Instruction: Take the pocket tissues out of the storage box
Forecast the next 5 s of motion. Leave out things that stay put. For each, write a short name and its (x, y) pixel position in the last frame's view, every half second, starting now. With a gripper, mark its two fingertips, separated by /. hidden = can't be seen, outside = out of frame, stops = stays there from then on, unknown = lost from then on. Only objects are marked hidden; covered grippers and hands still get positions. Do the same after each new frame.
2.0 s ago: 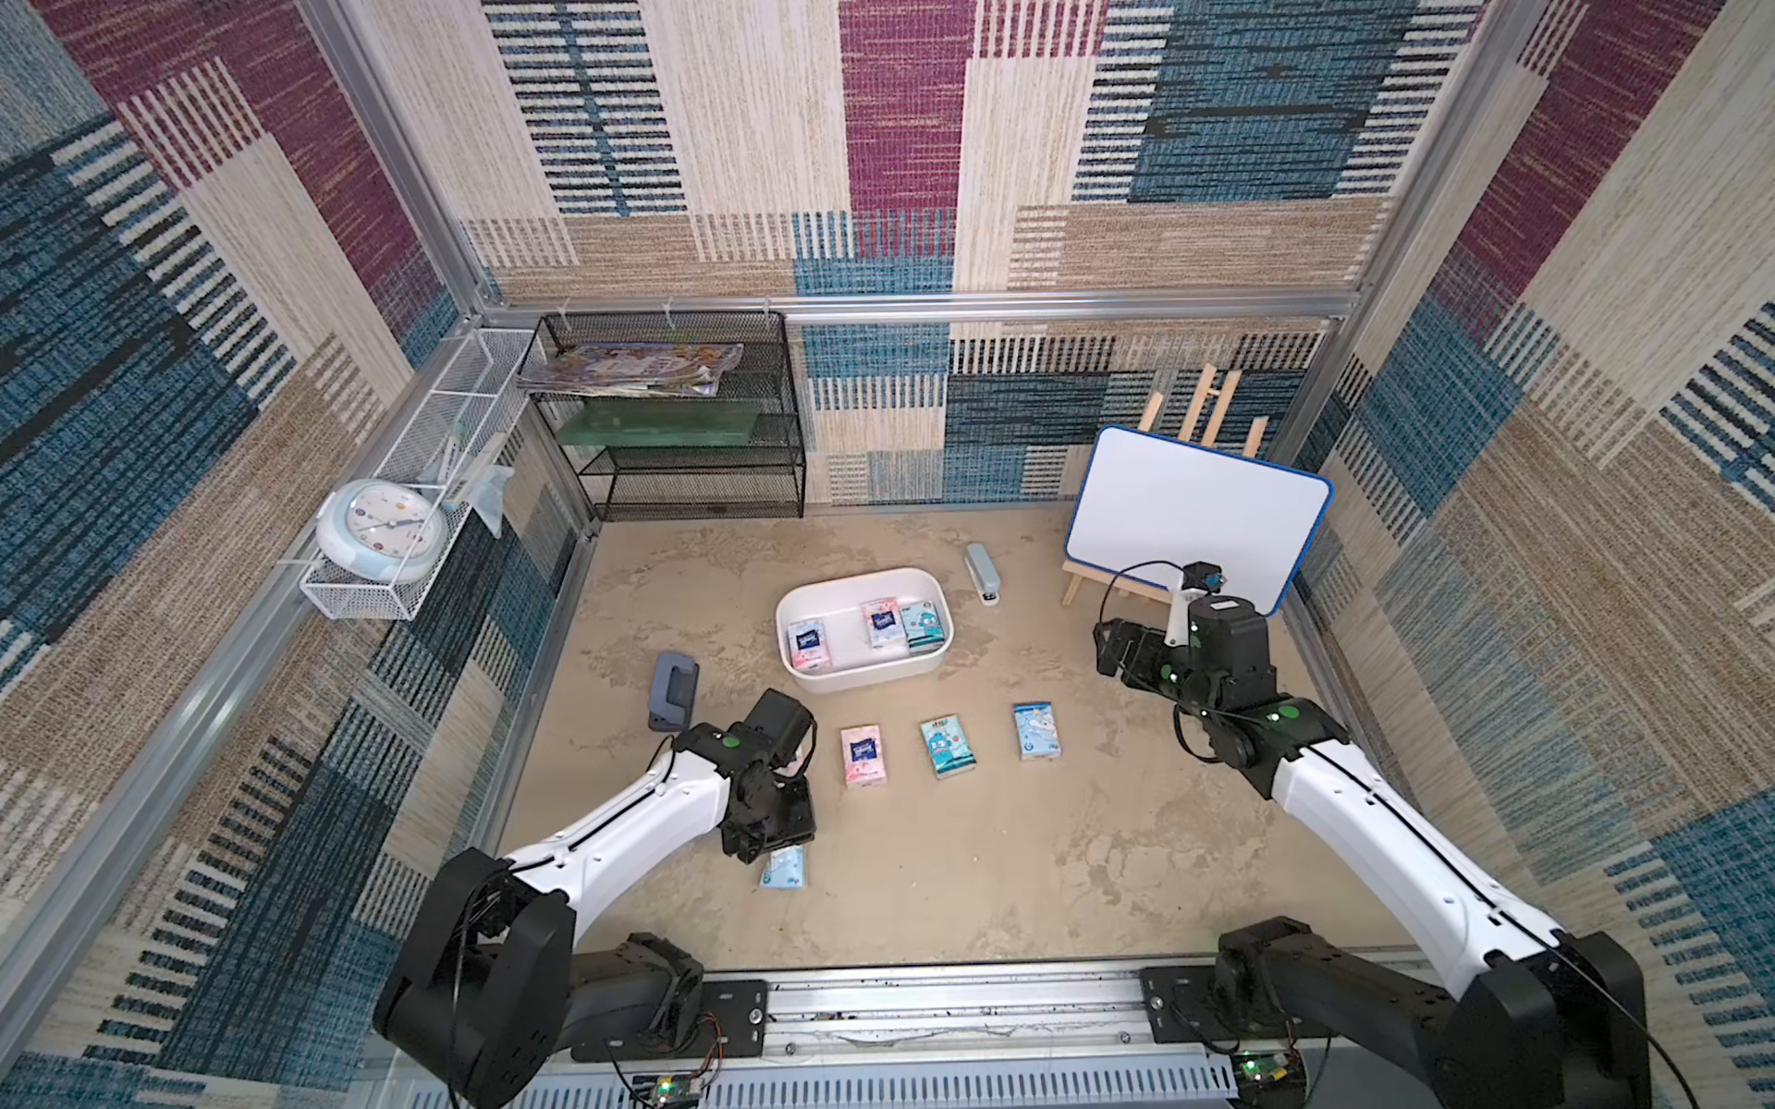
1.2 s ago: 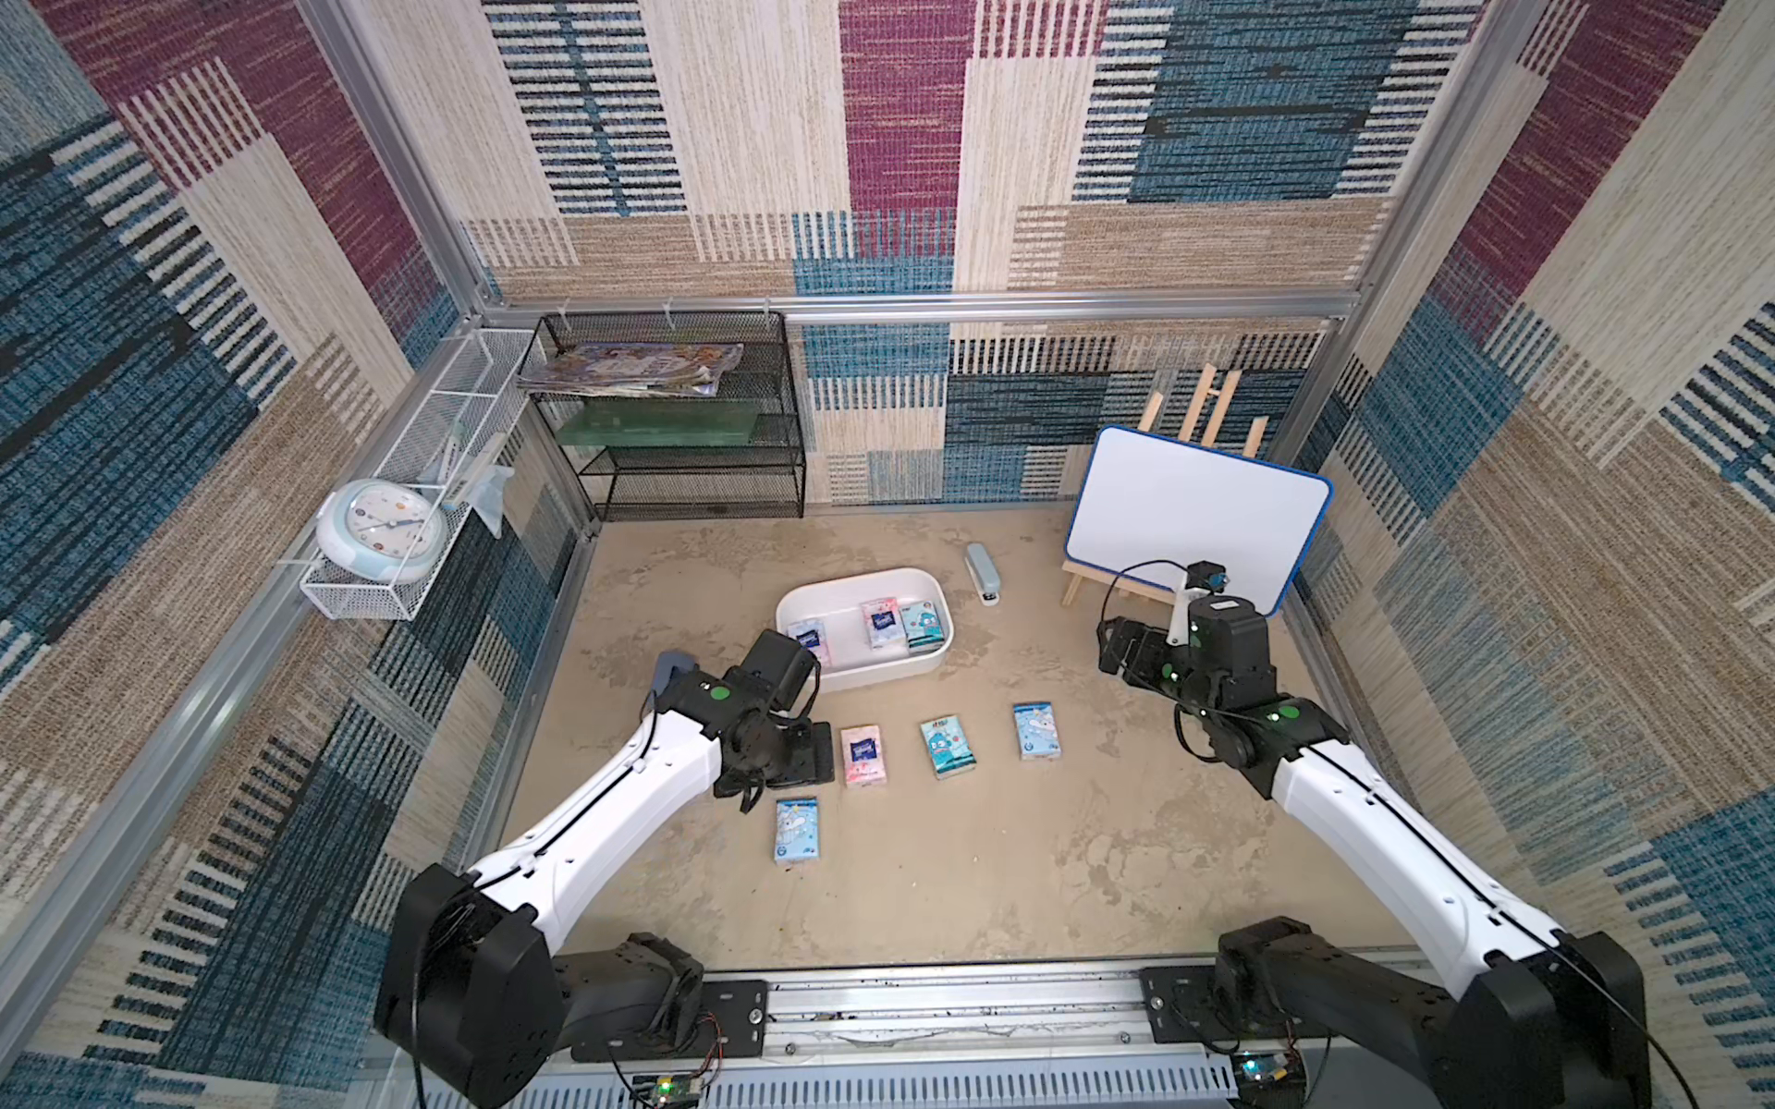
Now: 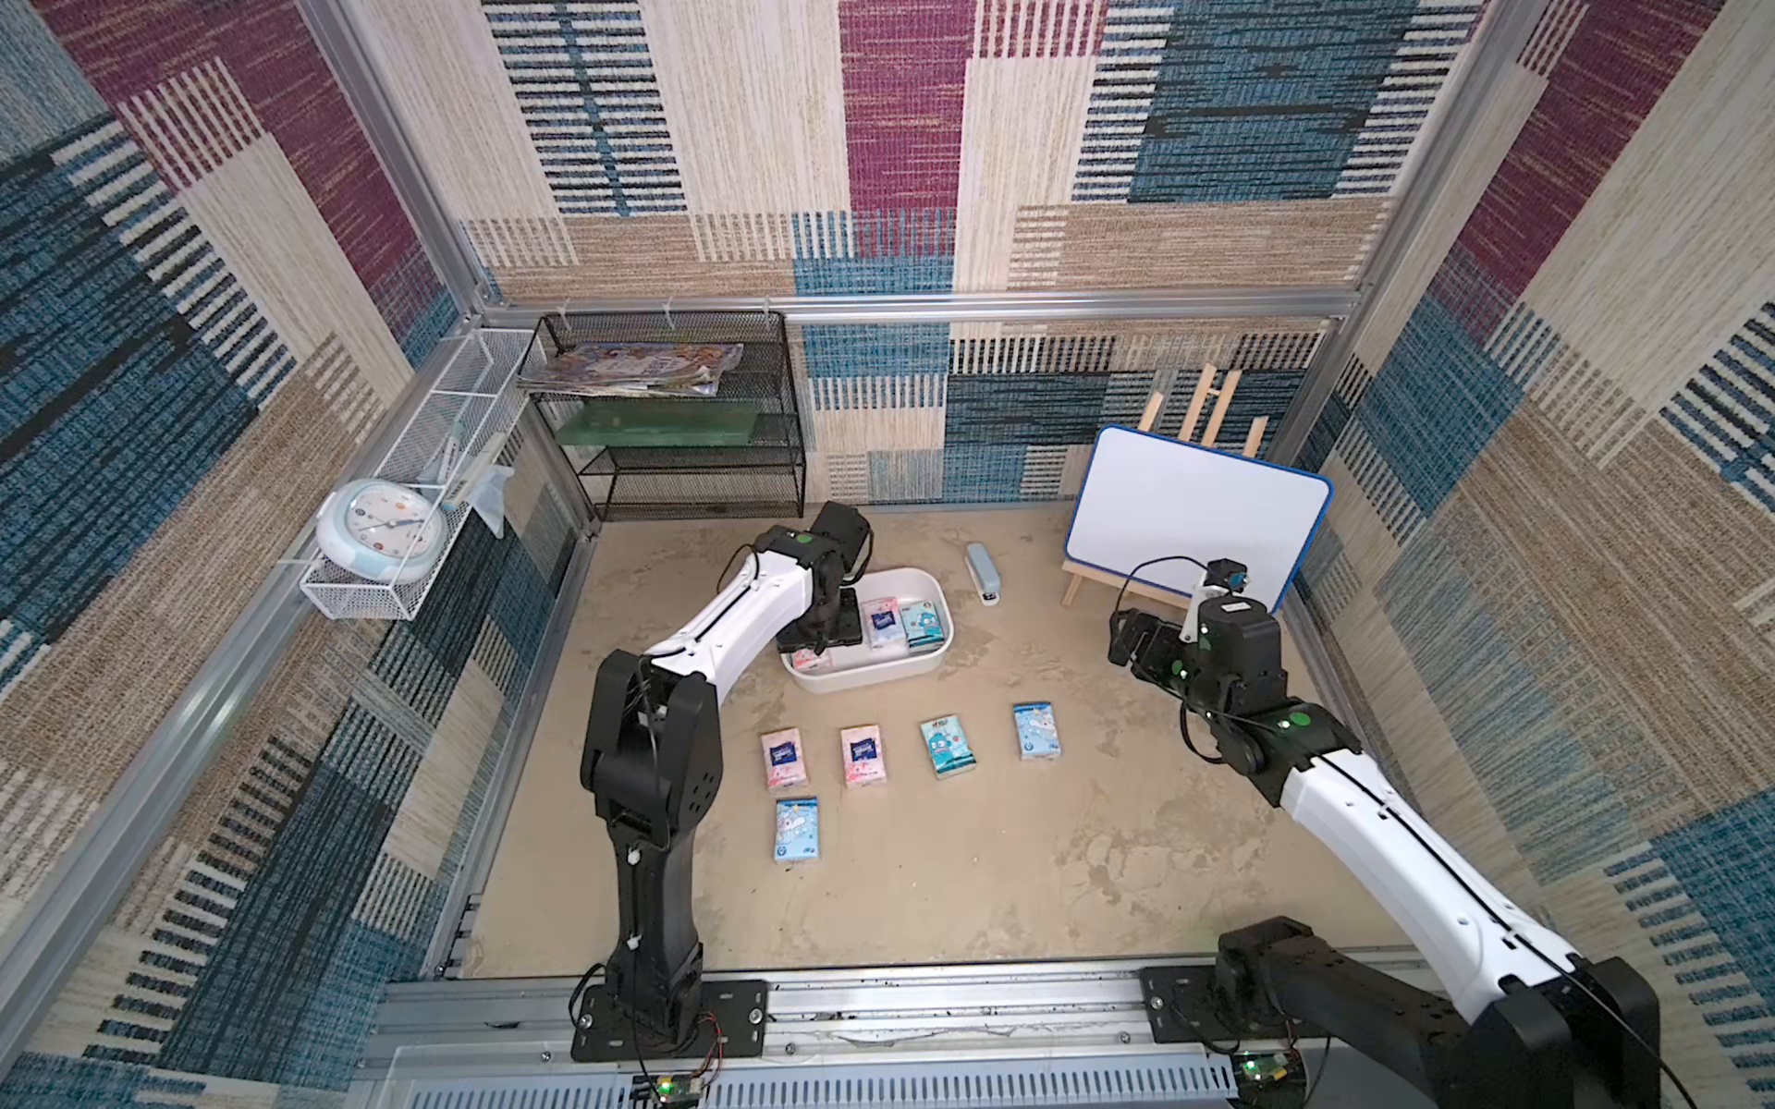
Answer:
pink tissue pack: (807, 646) (810, 646) (815, 646) (833, 646) (841, 646) (846, 643) (846, 640) (838, 655) (843, 735) (861, 799) (871, 827)
robot's left gripper: (800, 644)/(843, 639) (796, 647)/(835, 642) (803, 647)/(834, 646) (832, 644)/(860, 644) (819, 643)/(858, 643) (831, 643)/(871, 643) (847, 636)/(860, 636) (837, 643)/(851, 642) (841, 733)/(855, 730) (858, 814)/(871, 811) (870, 826)/(882, 821)
robot's right gripper: (1115, 616)/(1181, 638) (1123, 623)/(1189, 648) (1122, 626)/(1188, 651) (1116, 624)/(1182, 649) (1112, 621)/(1177, 645) (1109, 620)/(1174, 643) (1108, 620)/(1173, 644) (1101, 620)/(1166, 640) (1096, 638)/(1158, 653) (1079, 656)/(1134, 667) (1078, 656)/(1132, 667)

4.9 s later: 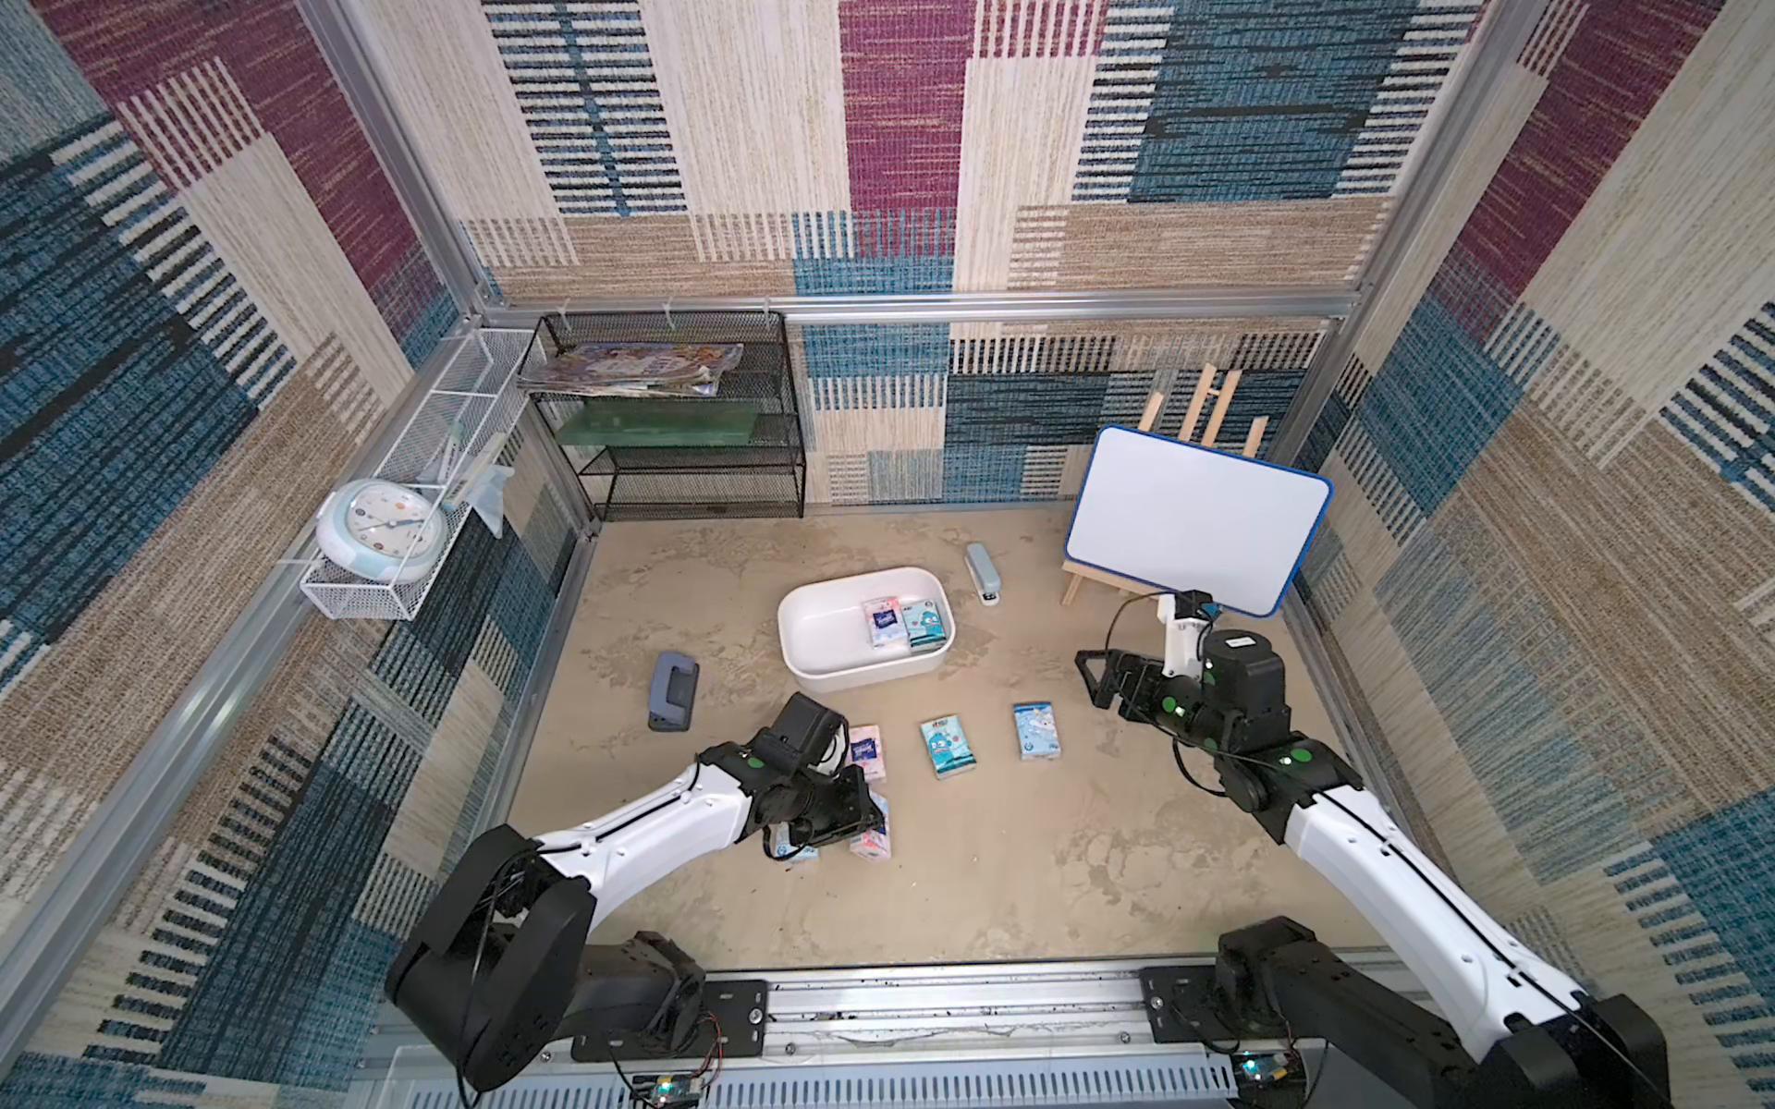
robot's left gripper: (868, 826)/(881, 822) (868, 831)/(886, 824) (848, 818)/(886, 807) (825, 803)/(872, 793) (799, 750)/(855, 745) (772, 721)/(847, 729) (771, 708)/(845, 726) (769, 706)/(844, 724) (765, 705)/(841, 723) stops
robot's right gripper: (1078, 656)/(1132, 667) (1080, 658)/(1135, 670) (1081, 657)/(1137, 667) (1070, 652)/(1126, 662) (989, 640)/(1043, 641) (905, 611)/(953, 604) (868, 611)/(908, 601) (861, 624)/(896, 615) (855, 643)/(890, 629) (862, 629)/(890, 619) (873, 614)/(901, 606)

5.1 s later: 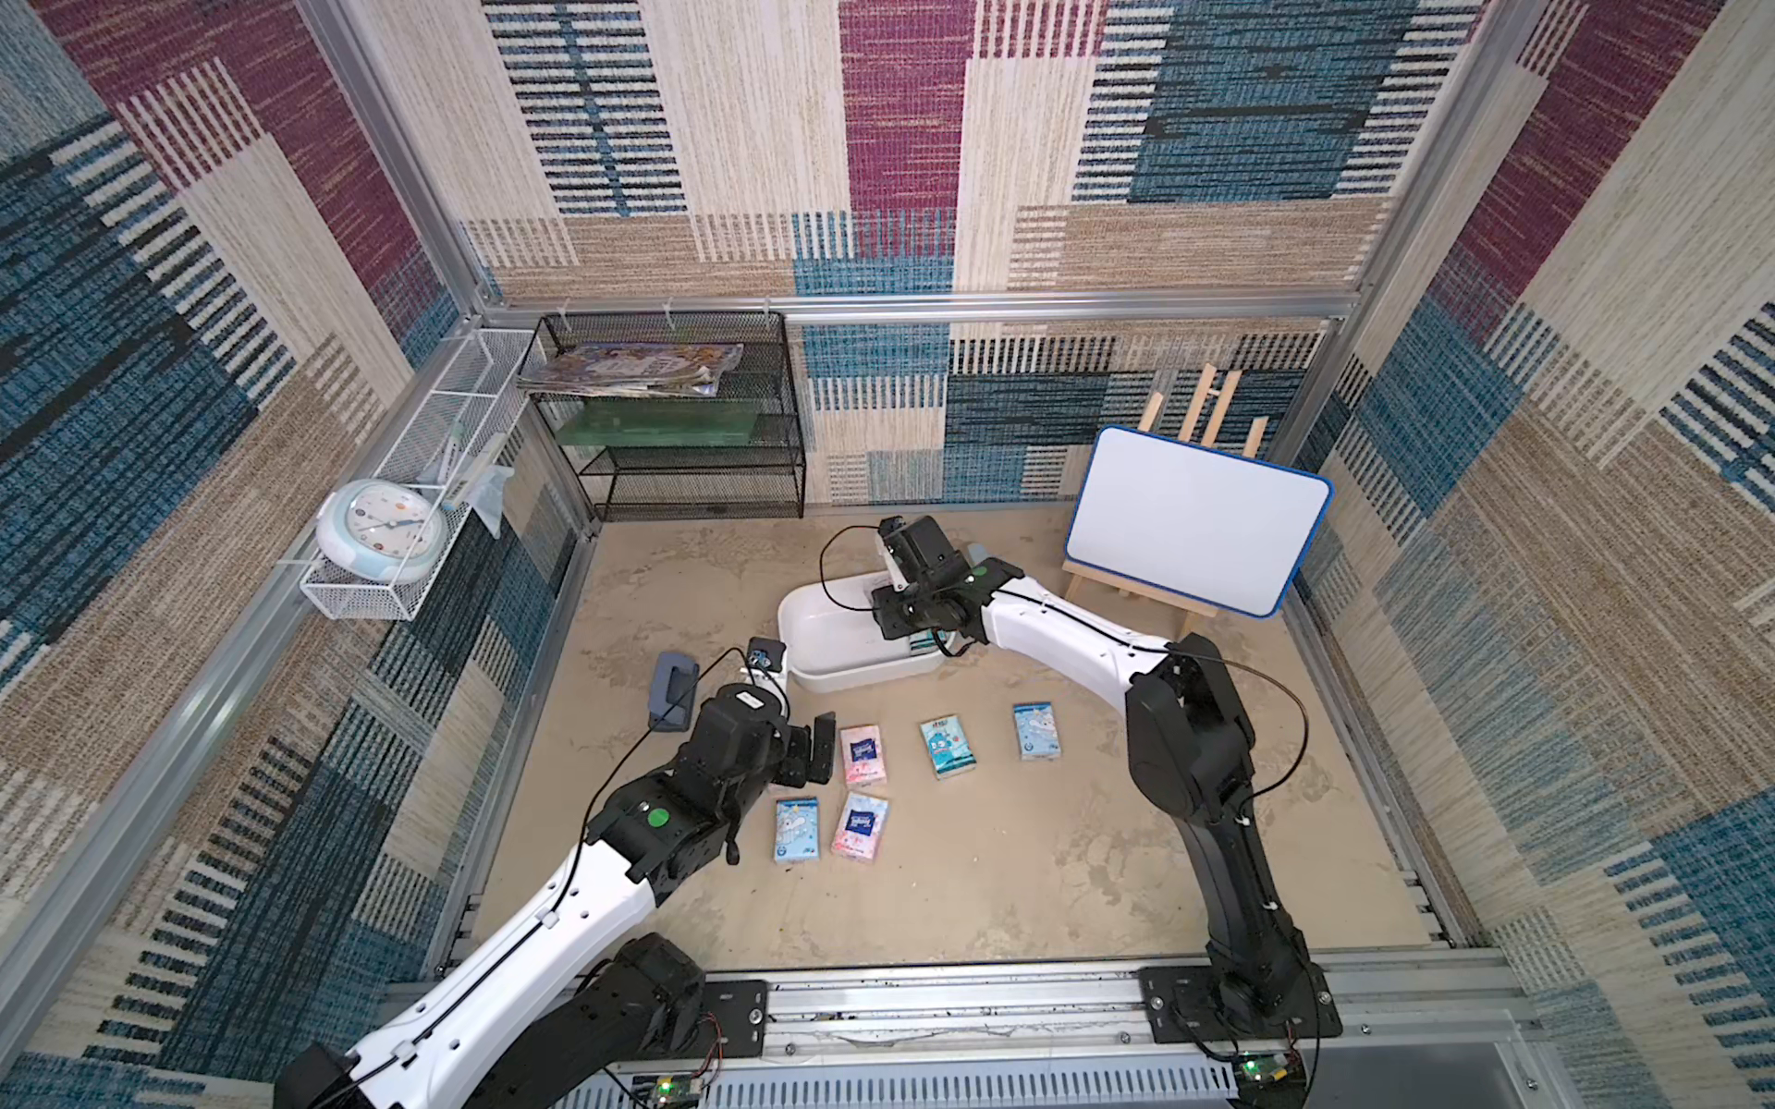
robot's right gripper: (875, 614)/(903, 605) (906, 647)/(936, 642) (945, 771)/(978, 769) (949, 819)/(982, 818) (942, 833)/(985, 831) (923, 792)/(985, 788) (926, 692)/(981, 686) (905, 620)/(952, 610) (899, 619)/(938, 608) (889, 630)/(919, 620) (868, 610)/(905, 598)

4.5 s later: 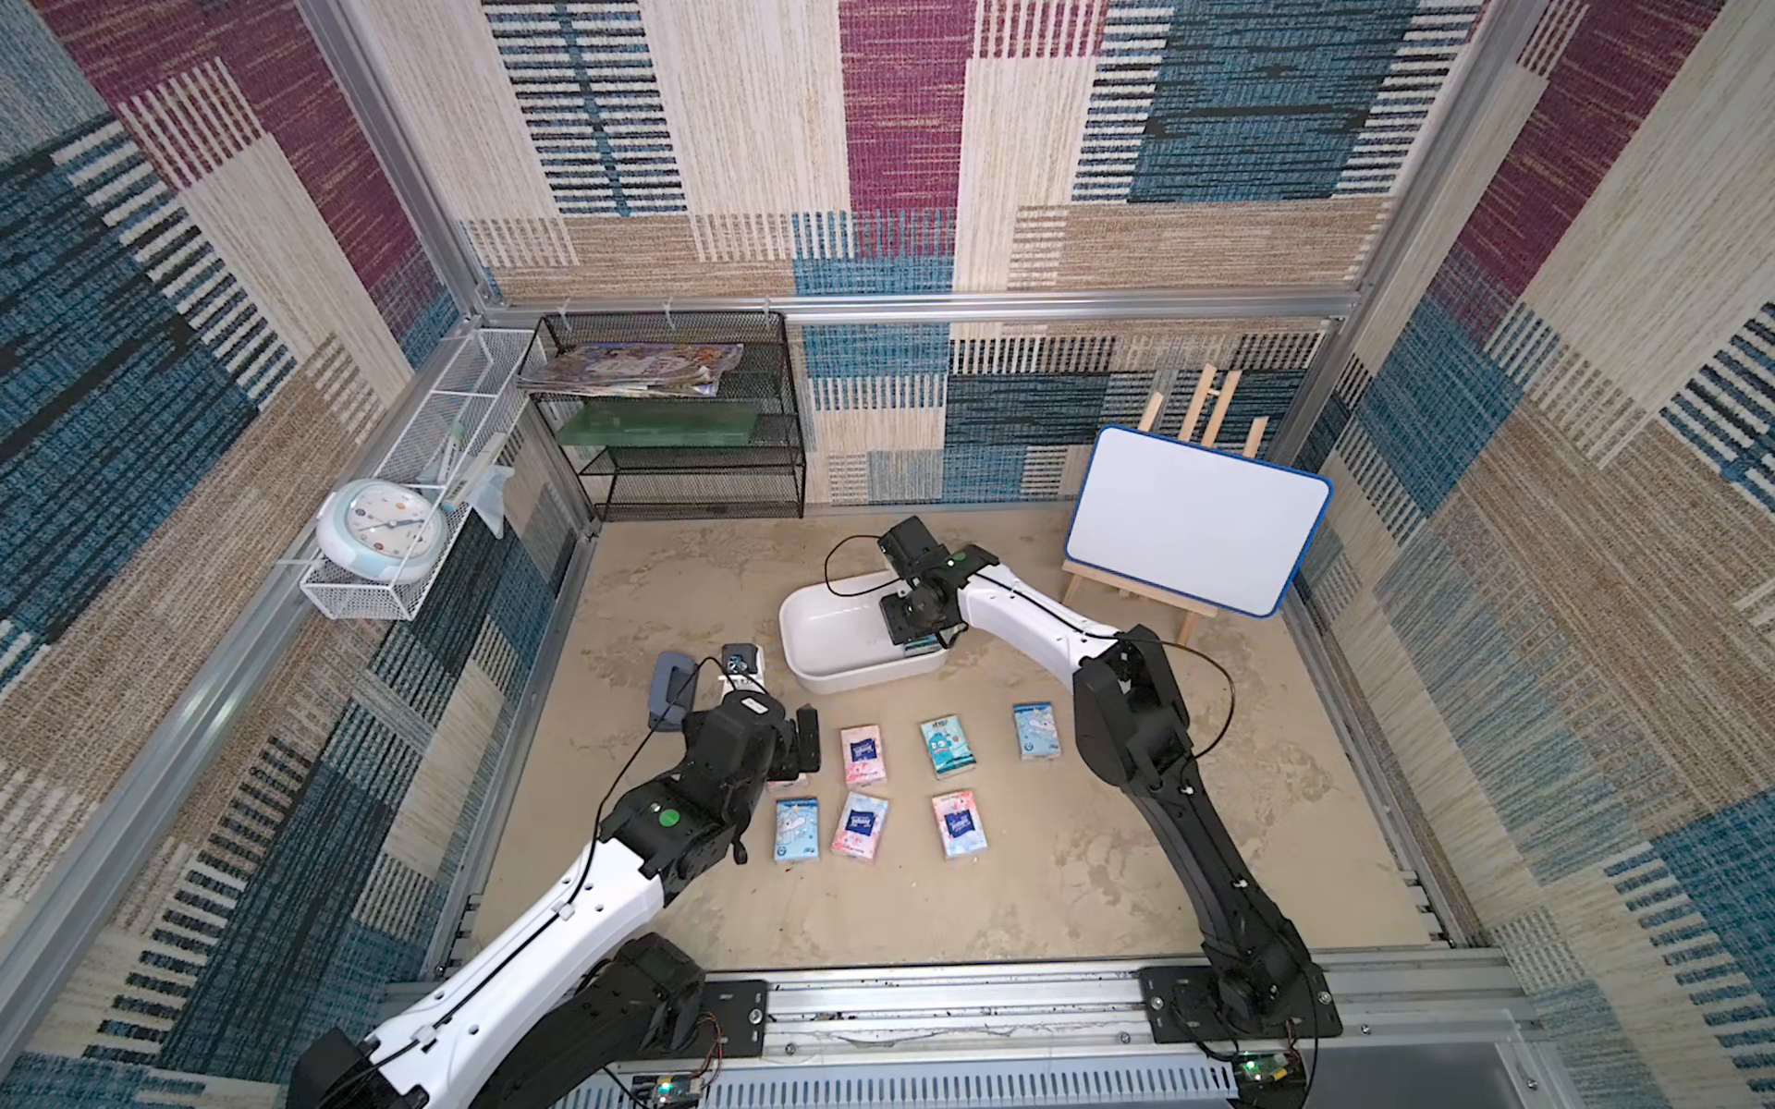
teal tissue pack: (918, 632) hidden hidden hidden hidden hidden hidden hidden (1054, 790) stops
robot's left gripper: (728, 711)/(807, 710) (729, 714)/(807, 713) (727, 714)/(806, 712) (728, 711)/(806, 710) (730, 705)/(808, 706) (736, 681)/(816, 694) (760, 656)/(837, 681) (763, 654)/(840, 674) (759, 658)/(836, 675) (755, 660)/(832, 676) (741, 657)/(820, 668)
robot's right gripper: (888, 630)/(917, 621) (868, 609)/(907, 596) (869, 634)/(916, 616) (880, 640)/(911, 628) (880, 597)/(911, 587) (936, 602)/(971, 593) (1016, 696)/(1054, 691) (1035, 765)/(1071, 762) (1030, 790)/(1065, 787) (1021, 794)/(1065, 791) (1011, 725)/(1079, 722)

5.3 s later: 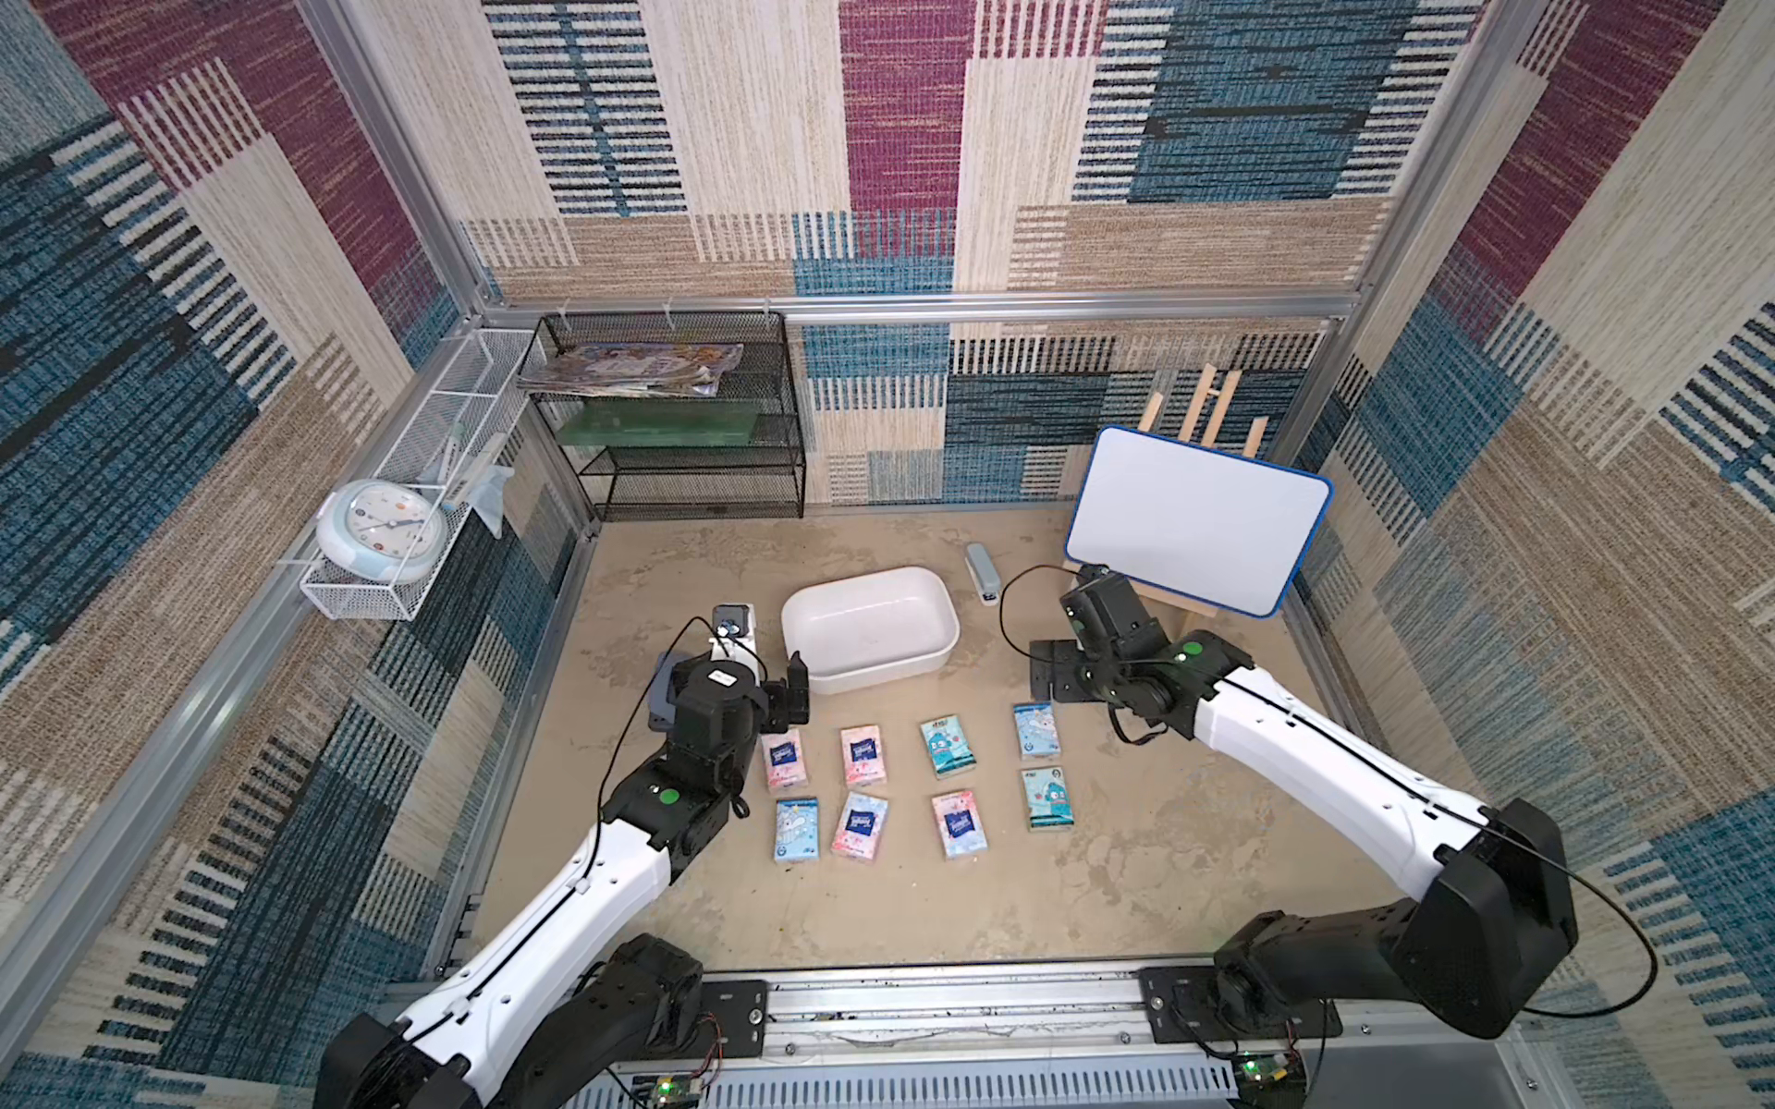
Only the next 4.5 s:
robot's left gripper: (716, 653)/(795, 655) (648, 654)/(728, 638) (630, 700)/(710, 680) (624, 715)/(704, 695) (619, 727)/(700, 709) (627, 746)/(705, 729) (653, 705)/(727, 698) (676, 679)/(746, 678) stops
robot's right gripper: (1034, 667)/(1108, 665) (1135, 605)/(1212, 616) (1173, 653)/(1245, 672) (1160, 657)/(1230, 668) (1142, 655)/(1212, 652) stops

